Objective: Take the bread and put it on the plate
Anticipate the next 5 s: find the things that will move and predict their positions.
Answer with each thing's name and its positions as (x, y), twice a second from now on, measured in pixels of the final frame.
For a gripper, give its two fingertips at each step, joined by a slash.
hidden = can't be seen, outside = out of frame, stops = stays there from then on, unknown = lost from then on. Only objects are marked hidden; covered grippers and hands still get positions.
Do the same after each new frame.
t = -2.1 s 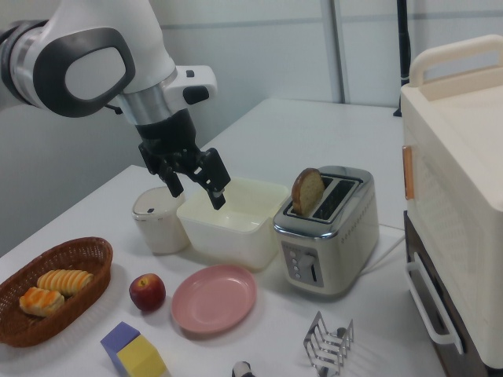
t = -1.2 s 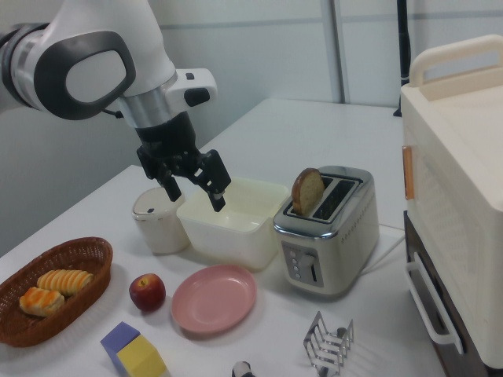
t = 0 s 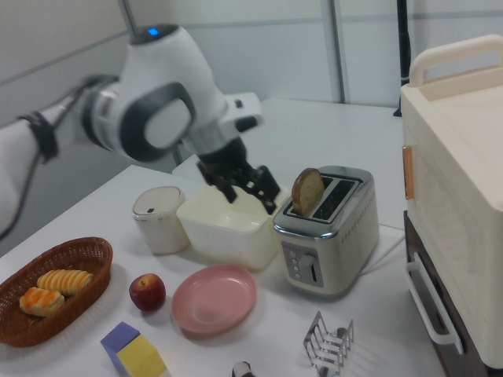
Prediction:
gripper: (272, 210)/(236, 200) (325, 215)/(289, 207) (331, 206)/(296, 204) (330, 200)/(295, 198) (321, 203)/(286, 201) (311, 201)/(276, 200) (322, 197)/(287, 196) (324, 202)/(289, 202) (320, 191)/(286, 192) (313, 196)/(305, 196) (312, 196)/(308, 196)

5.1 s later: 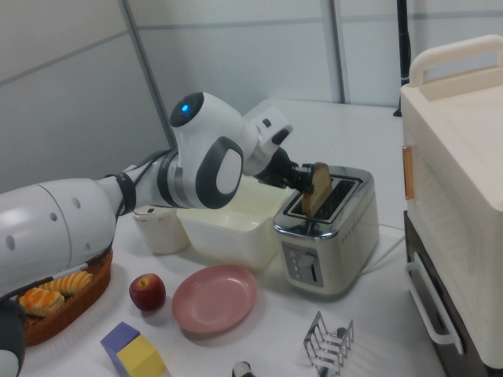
slice of bread: (316, 198) (299, 175) (269, 207) (239, 239) (211, 270) (213, 274) (215, 278) (214, 280) (210, 280) (206, 288) (202, 297)
gripper: (312, 190)/(308, 190) (289, 163)/(286, 163) (244, 179)/(240, 179) (211, 232)/(208, 231) (209, 251)/(206, 250) (215, 261)/(211, 261) (213, 259)/(210, 259) (212, 259)/(208, 259) (224, 256)/(196, 258) (231, 251)/(197, 253) (251, 203)/(218, 202)

